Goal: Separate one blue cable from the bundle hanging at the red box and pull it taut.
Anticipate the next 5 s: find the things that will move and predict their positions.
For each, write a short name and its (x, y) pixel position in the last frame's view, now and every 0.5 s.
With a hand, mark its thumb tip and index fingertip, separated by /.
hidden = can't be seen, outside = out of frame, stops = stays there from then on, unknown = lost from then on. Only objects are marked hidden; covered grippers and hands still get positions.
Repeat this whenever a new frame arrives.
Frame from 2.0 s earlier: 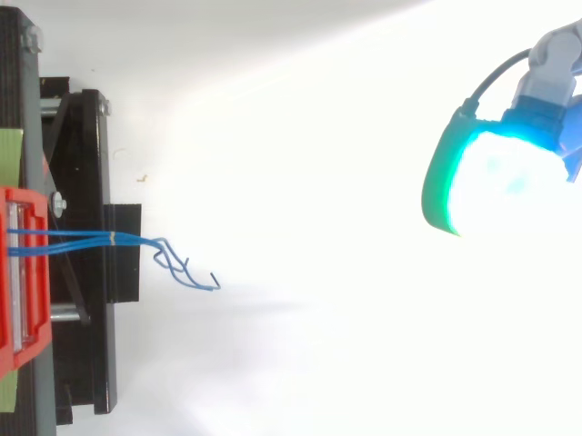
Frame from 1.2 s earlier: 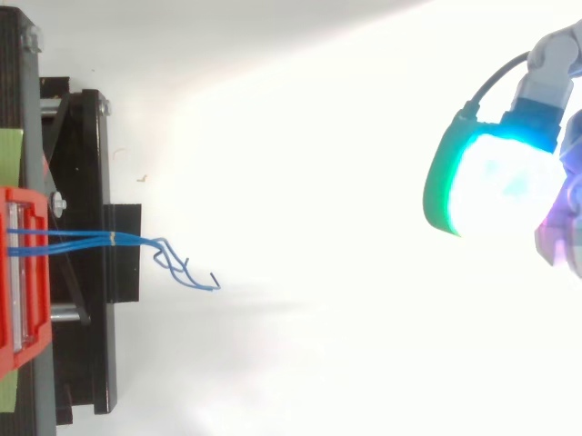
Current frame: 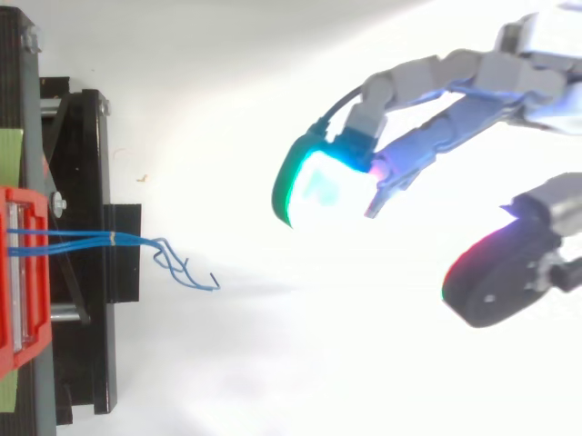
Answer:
blue cable with tape mark: (111, 234) (111, 234) (111, 234) (111, 234) (113, 237) (119, 244) (125, 252) (133, 251) (140, 252) (146, 258) (153, 263)
blue cable: (116, 241) (116, 241) (116, 241) (116, 241) (119, 243) (126, 250) (133, 257) (142, 257) (151, 258) (156, 263) (161, 268)
blue cable: (121, 243) (121, 243) (121, 243) (121, 243) (124, 246) (131, 254) (138, 262) (150, 263) (160, 265) (166, 270) (172, 275)
robot hand: (447, 289)/(307, 227) (349, 273)/(248, 217) (268, 259)/(202, 203) (196, 267)/(153, 223) (163, 284)/(122, 245) (158, 304)/(112, 271) (153, 324)/(102, 298) (156, 322)/(106, 300) (158, 320)/(112, 302) (159, 323)/(122, 307) (160, 326)/(131, 312)

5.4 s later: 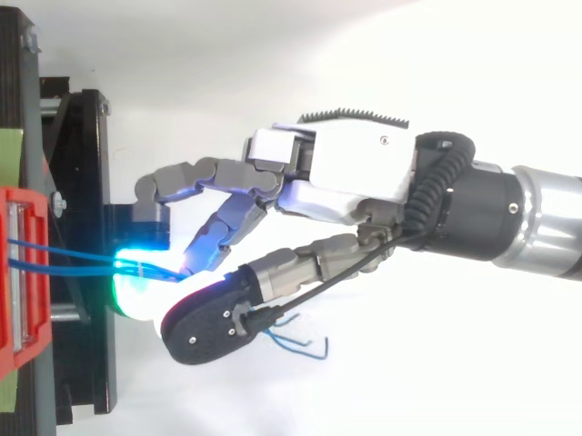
blue cable with tape mark: (158, 268) (160, 261) (157, 258) (152, 273) (148, 283) (142, 285) (136, 287) (139, 290) (125, 317) (113, 327) (101, 326)
blue cable: (177, 280) (178, 273) (173, 268) (181, 275) (184, 279) (181, 279) (180, 280) (184, 279) (183, 279) stops
robot hand: (161, 329)/(139, 315) (162, 301)/(146, 311) (159, 290)/(150, 308) (173, 327)/(152, 313) (171, 324)/(152, 317) (172, 326)/(152, 317) (180, 342)/(154, 316) (171, 328)/(155, 318) (189, 355)/(158, 319) (192, 360)/(162, 318) (185, 350)/(168, 316)

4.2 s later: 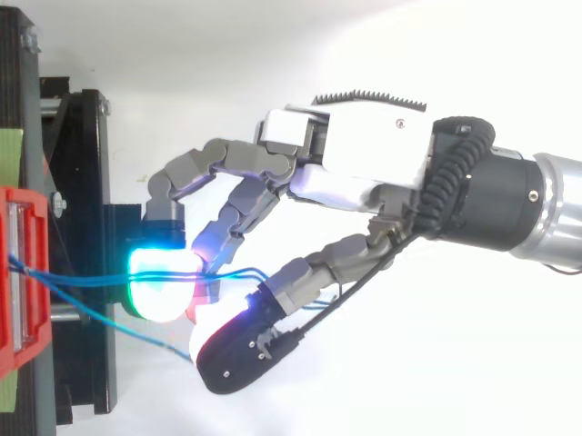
blue cable with tape mark: (120, 328) (108, 327) (96, 326) (95, 328) (96, 322) (93, 328) (93, 328) (92, 328) (92, 326) (93, 324) (95, 318)
blue cable: (183, 279) (181, 277) (180, 274) (184, 274) (176, 276) (183, 276) (173, 280) (171, 285) (174, 288) (169, 285) (167, 283)
robot hand: (195, 366)/(159, 319) (189, 356)/(165, 317) (183, 346)/(170, 315) (168, 295)/(167, 315) (172, 327)/(167, 314) (173, 315)/(167, 315) (166, 306)/(163, 316) (176, 331)/(162, 316) (185, 348)/(163, 316) (180, 341)/(166, 315) (182, 341)/(167, 315)

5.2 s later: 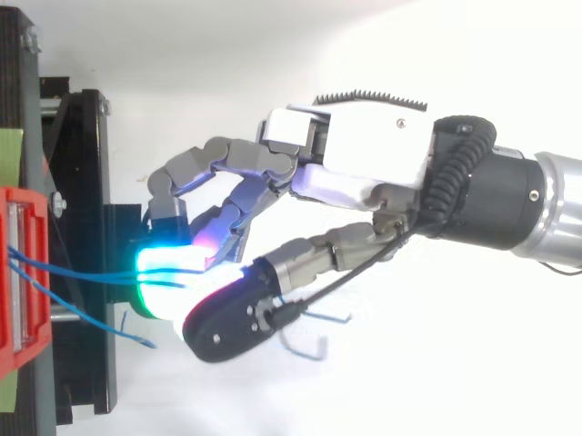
blue cable: (176, 271) (167, 274) (168, 272) (171, 269) (169, 267) (165, 269) (166, 270) (165, 271) (164, 274) stops
blue cable: (178, 285) (169, 289) (158, 299) (159, 305) (165, 302) (163, 302) (161, 304) stops
robot hand: (182, 333)/(167, 316) (173, 320)/(169, 318) (181, 333)/(170, 315) (184, 323)/(170, 311) (171, 296)/(168, 308) (166, 296)/(167, 307) (172, 296)/(168, 310) (170, 293)/(168, 312) (165, 297)/(169, 313) (165, 300)/(167, 313) (167, 301)/(165, 313)

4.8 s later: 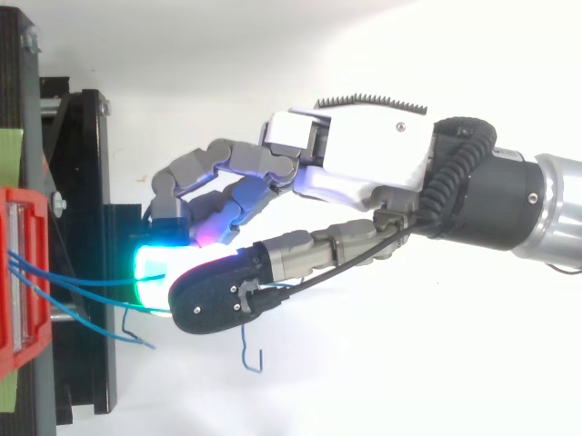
blue cable with tape mark: (94, 325) (94, 325) (94, 325) (94, 323) (96, 317) (100, 307) (107, 294) (107, 293) (106, 291) (106, 288) (106, 284)
blue cable: (158, 277) (164, 277) (170, 276) (175, 276) (176, 276) (182, 269) (197, 253) (197, 256) (194, 257) (194, 253) (194, 249)
blue cable: (156, 310) (171, 304) (187, 297) (195, 292) (172, 292) (156, 286) (167, 271) (168, 271) (167, 269) (168, 265) (169, 262)
robot hand: (166, 301)/(164, 313) (168, 301)/(166, 312) (169, 301)/(169, 311) (171, 301)/(172, 310) (178, 300)/(179, 306) (192, 292)/(192, 295) (217, 274)/(217, 271) (220, 277)/(218, 268) (221, 277)/(215, 266) (224, 271)/(217, 260) (227, 266)/(218, 254)

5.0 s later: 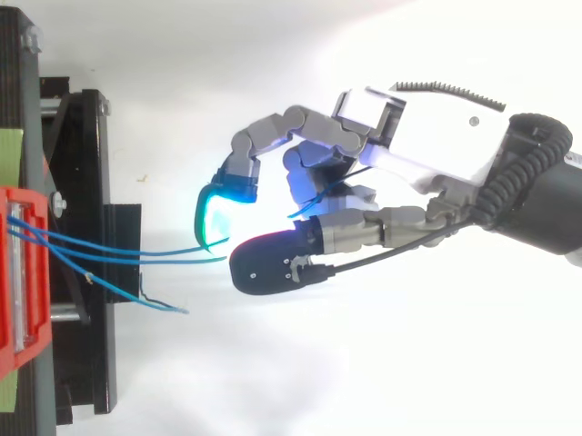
blue cable with tape mark: (106, 284) (114, 271) (118, 265) (103, 277) (96, 274) (94, 281) (92, 287) stops
blue cable: (194, 249) (221, 197) (242, 163) (220, 213) (192, 263) (193, 277) (210, 279) stops
blue cable: (169, 262) (174, 239) (160, 244) (113, 304) (119, 299) (107, 309) stops
robot hand: (227, 266)/(218, 254) (267, 203)/(256, 195) (293, 163)/(280, 155) (260, 226)/(247, 206) (232, 282)/(222, 260) (249, 299)/(240, 278) (290, 304)/(278, 283) (292, 309)/(276, 286) stops

